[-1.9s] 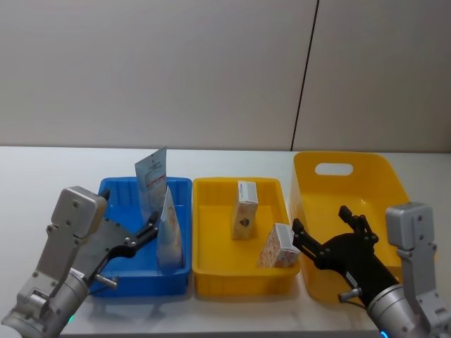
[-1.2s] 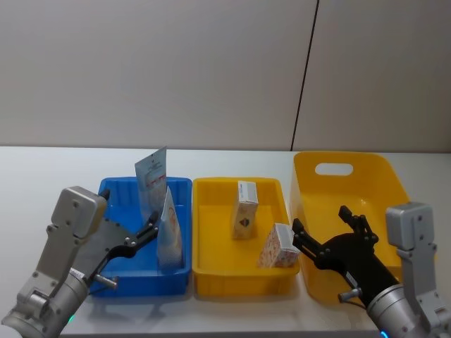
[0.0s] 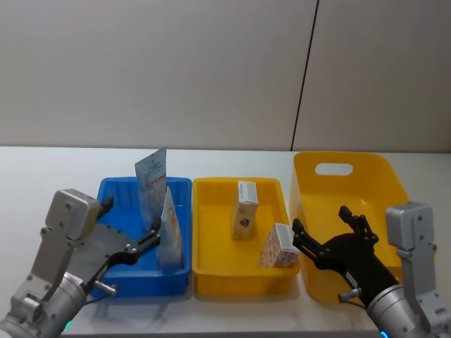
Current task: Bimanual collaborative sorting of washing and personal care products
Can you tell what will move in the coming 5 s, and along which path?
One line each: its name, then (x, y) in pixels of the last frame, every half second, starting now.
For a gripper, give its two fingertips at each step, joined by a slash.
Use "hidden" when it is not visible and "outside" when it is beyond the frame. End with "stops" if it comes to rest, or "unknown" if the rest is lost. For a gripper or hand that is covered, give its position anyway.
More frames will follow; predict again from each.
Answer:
light blue and white cream tube: (169, 233) (169, 233) (169, 233) (169, 233) (169, 233) (172, 233) (174, 232) (175, 232) (175, 232) (173, 226) (172, 211)
robot's left gripper: (113, 200)/(158, 222) (117, 226)/(160, 247) (135, 234)/(175, 253) (148, 227)/(186, 243) (158, 221)/(194, 235) (165, 225)/(193, 235) (170, 227)/(190, 234) (172, 228)/(188, 234) (173, 229)/(187, 234) (172, 223)/(184, 228) (171, 205)/(182, 210)

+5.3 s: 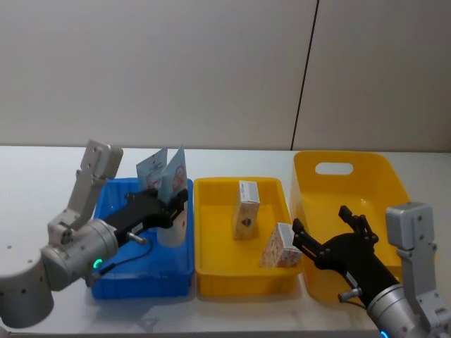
light blue and white cream tube: (173, 199) (186, 181) (209, 181) (231, 192) (239, 197) (241, 199) (242, 199) (242, 199) (242, 200) (242, 202) (255, 195)
robot's left gripper: (173, 189)/(185, 194) (183, 167)/(194, 173) (214, 168)/(223, 175) (240, 183)/(248, 190) (247, 187)/(255, 194) (249, 189)/(257, 196) (250, 189)/(258, 196) (250, 189)/(258, 196) (250, 189)/(258, 196) (249, 187)/(261, 198) (244, 183)/(266, 203)
robot's right gripper: (296, 220)/(341, 207) (296, 220)/(341, 207) (296, 221)/(341, 207) (294, 221)/(339, 207) (283, 231)/(324, 211) (266, 246)/(303, 220) (249, 246)/(288, 219) (221, 246)/(260, 219) (216, 240)/(241, 222) (212, 240)/(237, 223) (225, 230)/(250, 214)

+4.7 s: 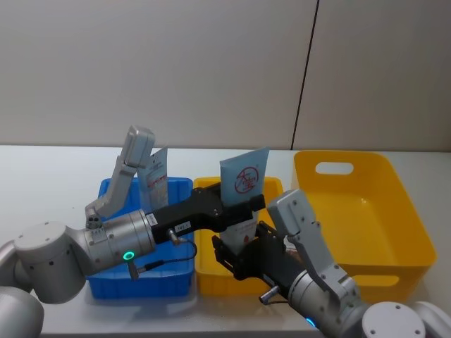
light blue and white cream tube: (242, 203) (264, 190) (317, 155) (374, 128) (391, 138) (379, 156) (347, 194) (335, 223) (330, 225) stops
robot's left gripper: (248, 185)/(263, 200) (243, 183)/(266, 204) (243, 183)/(266, 204) (243, 183)/(266, 204) (243, 183)/(266, 204) (243, 183)/(266, 204) (243, 183)/(266, 204) (243, 183)/(266, 204) (243, 183)/(266, 204) (239, 185)/(264, 207) (215, 194)/(245, 216)
robot's right gripper: (213, 239)/(237, 222) (238, 220)/(264, 206) (286, 178)/(314, 168) (344, 149)/(373, 144) (359, 168)/(388, 163) (353, 185)/(381, 179) (350, 190)/(380, 184) (343, 193)/(387, 184) (341, 185)/(386, 177) (341, 150)/(387, 146) (343, 127)/(389, 124)

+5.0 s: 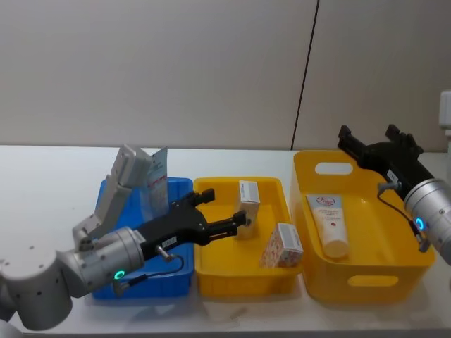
robot's left gripper: (215, 194)/(245, 216) (188, 198)/(221, 221) (159, 198)/(197, 221) (127, 195)/(169, 218) (109, 192)/(155, 214) stops
robot's right gripper: (343, 127)/(389, 124) (324, 162)/(370, 155) (302, 207)/(347, 195) (295, 220)/(341, 207) (295, 220)/(341, 207) (293, 221)/(339, 207) (286, 234)/(329, 217) (288, 259)/(329, 241) (284, 273)/(323, 252) (277, 271)/(316, 248) (271, 283)/(308, 259)

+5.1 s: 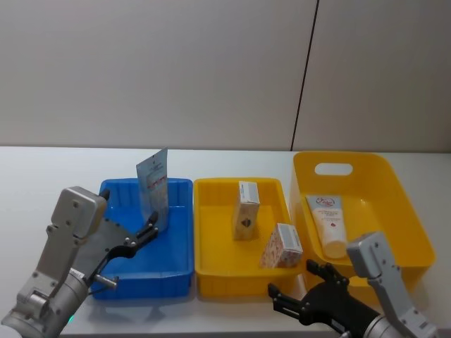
robot's right gripper: (270, 285)/(307, 260) (266, 289)/(303, 265) (272, 283)/(311, 263) (275, 277)/(315, 259) (269, 277)/(309, 260) (261, 277)/(301, 261) (261, 270)/(302, 256) (260, 266)/(302, 254) (259, 261)/(301, 251) (256, 252)/(299, 245) (255, 251)/(298, 245)

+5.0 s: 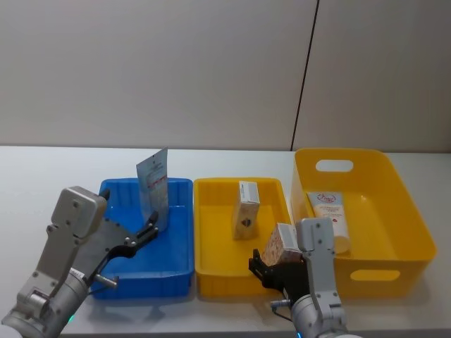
pink and white patterned carton: (282, 247) (280, 247) (276, 247) (275, 229) (291, 179) (340, 136) (381, 143) (396, 178) (395, 233) (383, 240) (381, 239)
robot's right gripper: (255, 251)/(298, 245) (262, 251)/(293, 247) (270, 251)/(286, 250) (270, 230)/(282, 229) (287, 173)/(300, 173) (342, 128)/(356, 130) (386, 132)/(400, 135) (399, 157)/(413, 159) (395, 182)/(416, 183) (385, 189)/(428, 191) (380, 173)/(428, 178)

